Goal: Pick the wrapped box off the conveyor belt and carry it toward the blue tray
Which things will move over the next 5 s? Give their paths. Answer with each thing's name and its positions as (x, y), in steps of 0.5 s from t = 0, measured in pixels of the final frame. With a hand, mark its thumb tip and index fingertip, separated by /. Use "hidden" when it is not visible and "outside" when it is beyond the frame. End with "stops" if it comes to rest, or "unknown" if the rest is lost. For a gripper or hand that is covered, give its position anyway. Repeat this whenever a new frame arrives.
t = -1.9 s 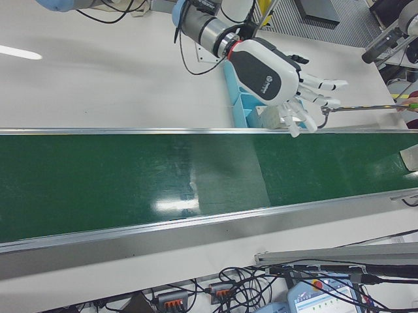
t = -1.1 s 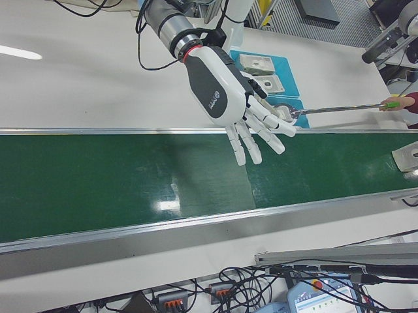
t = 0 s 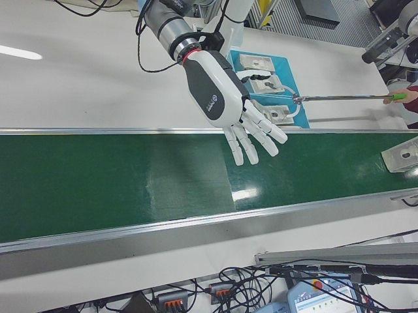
wrapped white box: (406, 155) (402, 154) (399, 154) (395, 154) (391, 154) (387, 154) (383, 154) (379, 155) (372, 155) (364, 155) (357, 156)
white box with holes: (273, 118) (273, 118) (273, 118) (273, 118) (273, 118) (273, 118) (272, 118) (278, 116) (376, 115) (386, 116) (387, 118)
metal reacher tool with green handle: (346, 98) (336, 107) (344, 103) (363, 92) (374, 86) (361, 94) (350, 100) (347, 100) hidden hidden (349, 79)
white robot hand: (270, 74)/(286, 140) (270, 76)/(286, 140) (267, 75)/(279, 146) (263, 73)/(268, 155) (261, 73)/(261, 161) (260, 81)/(260, 162) (260, 88)/(260, 163) (261, 88)/(259, 163) (261, 88)/(259, 163) (260, 90)/(259, 165) (260, 93)/(259, 166)
human hand: (390, 95)/(385, 102) (383, 100)/(380, 107) (387, 99)/(384, 105) (397, 94)/(393, 101) (405, 90)/(400, 97) (407, 89)/(402, 96) (408, 88)/(404, 95) (409, 86)/(406, 94) outside outside (400, 71)/(396, 79)

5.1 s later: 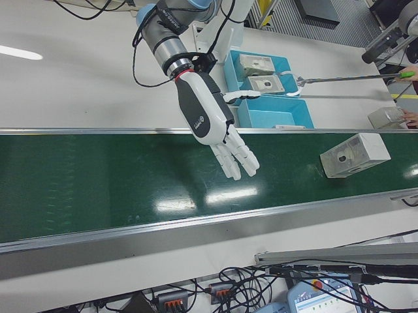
wrapped white box: (355, 156) (348, 156) (341, 157) (333, 157) (326, 157) (318, 157) (310, 158) (302, 158) (294, 158) (285, 159) (275, 159)
white box with holes: (387, 119) (397, 122) (405, 125) hidden hidden hidden hidden hidden hidden hidden hidden
white box with holes: (265, 87) (284, 74) (307, 70) (345, 93) (382, 117) (388, 120) stops
white box with holes: (255, 67) (255, 68) (256, 68) (258, 68) (260, 68) (262, 69) (264, 71) stops
metal reacher tool with green handle: (349, 79) (357, 71) (363, 65) (364, 67) (364, 69) (359, 68) (353, 67) (350, 65) (347, 63) (345, 64) (344, 66)
blue tray: (261, 76) (262, 77) (264, 77) (265, 76) (267, 76) (269, 76) stops
white robot hand: (260, 94)/(259, 167) (261, 97)/(259, 170) (261, 100)/(258, 173) (261, 103)/(258, 175) (260, 105)/(257, 176) (260, 105)/(255, 179) (259, 105)/(253, 181) (260, 106)/(253, 183) (262, 108)/(255, 185) (261, 112)/(254, 188) (260, 117)/(252, 190)
human hand: (400, 71)/(396, 79) (407, 67)/(402, 75) (411, 64)/(406, 73) (408, 69)/(402, 78) (405, 74)/(398, 83) (408, 72)/(401, 81) (411, 68)/(406, 77) (411, 66)/(406, 75) stops

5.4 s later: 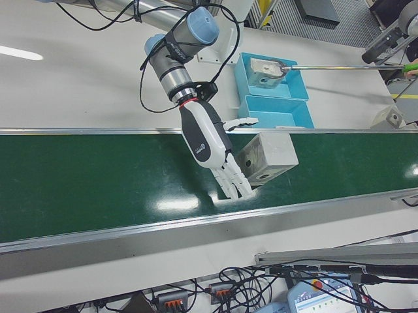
wrapped white box: (267, 159) (261, 157) (256, 154) (256, 147) (255, 141) (278, 117) (306, 90) (317, 75) (317, 71) (299, 89) (280, 107)
white box with holes: (266, 73) (276, 81) (294, 85) (325, 85) (356, 85) (369, 99) (378, 117) stops
metal reacher tool with green handle: (344, 68) (360, 79) (374, 83) (386, 79) (397, 74) (383, 80) (365, 88) stops
white robot hand: (258, 121)/(251, 192) (258, 122)/(254, 192) (259, 122)/(255, 188) (261, 120)/(256, 176) (263, 117)/(256, 165) (285, 93)/(282, 142) (310, 66)/(314, 117) (319, 52)/(325, 100) (323, 44)/(333, 89) (320, 47)/(341, 92) (317, 51)/(349, 94)
human hand: (410, 64)/(406, 73) (410, 73)/(406, 82) (411, 79)/(407, 87) outside outside outside outside outside outside outside outside

